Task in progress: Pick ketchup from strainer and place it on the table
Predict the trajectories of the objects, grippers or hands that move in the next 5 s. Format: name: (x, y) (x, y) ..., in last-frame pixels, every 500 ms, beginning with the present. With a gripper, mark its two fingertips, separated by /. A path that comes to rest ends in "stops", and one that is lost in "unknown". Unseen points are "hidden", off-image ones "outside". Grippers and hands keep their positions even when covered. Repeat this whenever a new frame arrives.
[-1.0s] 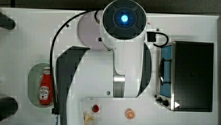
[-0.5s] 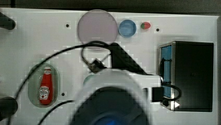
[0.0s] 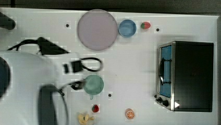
red ketchup bottle: hidden (46, 87) (46, 87) (46, 87) (46, 87) (43, 87) (40, 87) (31, 84) (41, 63) hidden hidden
gripper: (77, 79)/(55, 67) (46, 84)/(26, 80) (36, 83)/(17, 83) (44, 85)/(27, 85) (52, 87)/(38, 87) (50, 88)/(38, 87) (41, 90)/(30, 89) (22, 92)/(9, 90) (31, 76)/(17, 74) (75, 60)/(63, 55) (111, 57)/(98, 53)

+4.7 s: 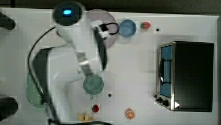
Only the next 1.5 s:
gripper: (96, 57)/(83, 53) (119, 58)/(107, 55) (122, 68)/(111, 65) (122, 75)/(108, 71)

